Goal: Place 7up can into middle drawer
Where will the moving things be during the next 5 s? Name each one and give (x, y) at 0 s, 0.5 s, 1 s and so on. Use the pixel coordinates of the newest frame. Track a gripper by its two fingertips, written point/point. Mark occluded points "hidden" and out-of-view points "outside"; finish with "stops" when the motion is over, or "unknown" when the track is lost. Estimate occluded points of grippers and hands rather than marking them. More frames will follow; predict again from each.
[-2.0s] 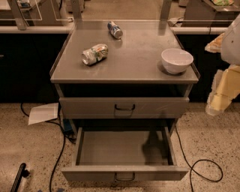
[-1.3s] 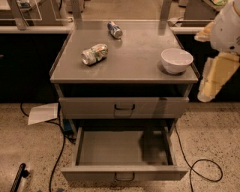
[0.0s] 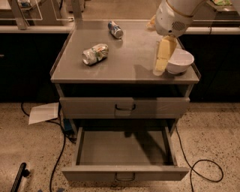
robot gripper with yellow fingers: (157, 73)/(147, 27) (150, 71)/(139, 25) (149, 72)/(138, 27) (150, 74)/(142, 28) (144, 70)/(135, 26) (134, 64)/(124, 22) (125, 60)/(111, 23) (115, 60)/(100, 24) (112, 60)/(97, 25) (112, 62)/(99, 26) (108, 63)/(94, 28)

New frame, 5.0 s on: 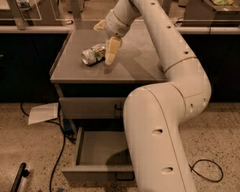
white and green 7up can: (95, 54) (95, 54) (95, 54) (95, 54) (94, 54) (93, 52) (93, 52) (92, 52) (92, 53) (97, 46) (105, 27)
robot gripper with yellow fingers: (108, 63)/(94, 28) (104, 65)/(88, 30) (98, 69)/(82, 36) (92, 70)/(78, 42) (84, 66)/(77, 48) (82, 63)/(76, 50) (81, 62)/(76, 50) (81, 63)/(76, 50) (80, 64)/(75, 52) (82, 55)/(78, 41) (88, 35)/(85, 18)

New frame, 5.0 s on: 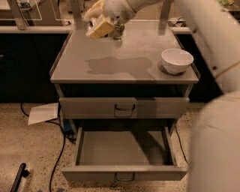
white and green 7up can: (105, 27) (106, 21) (104, 25) (97, 31) (82, 44) (104, 77) (111, 87) (116, 94) (121, 102) (123, 109) (127, 118)
robot gripper with yellow fingers: (88, 35)/(85, 18) (85, 27)/(85, 5) (82, 31)/(83, 7) (72, 37)/(76, 10) (54, 49)/(63, 19) (80, 78)/(92, 55) (89, 87)/(102, 66) (95, 92)/(109, 73) (102, 99)/(117, 82) (106, 105)/(120, 91) (113, 113)/(125, 101)

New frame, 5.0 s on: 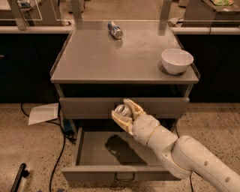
white and green 7up can: (127, 118) (128, 119) (129, 121) (133, 127) (136, 134) (138, 138) (139, 141) (141, 145) (142, 148) (143, 149) (143, 150)
robot gripper with yellow fingers: (113, 113)/(125, 101) (114, 115)/(126, 103) (114, 117)/(126, 106) (119, 122)/(130, 112) (124, 128)/(135, 119) (126, 130)/(137, 123) (128, 133)/(138, 127) (130, 136)/(140, 130) (131, 138)/(141, 133) (132, 140)/(142, 135) (132, 141)/(142, 136)

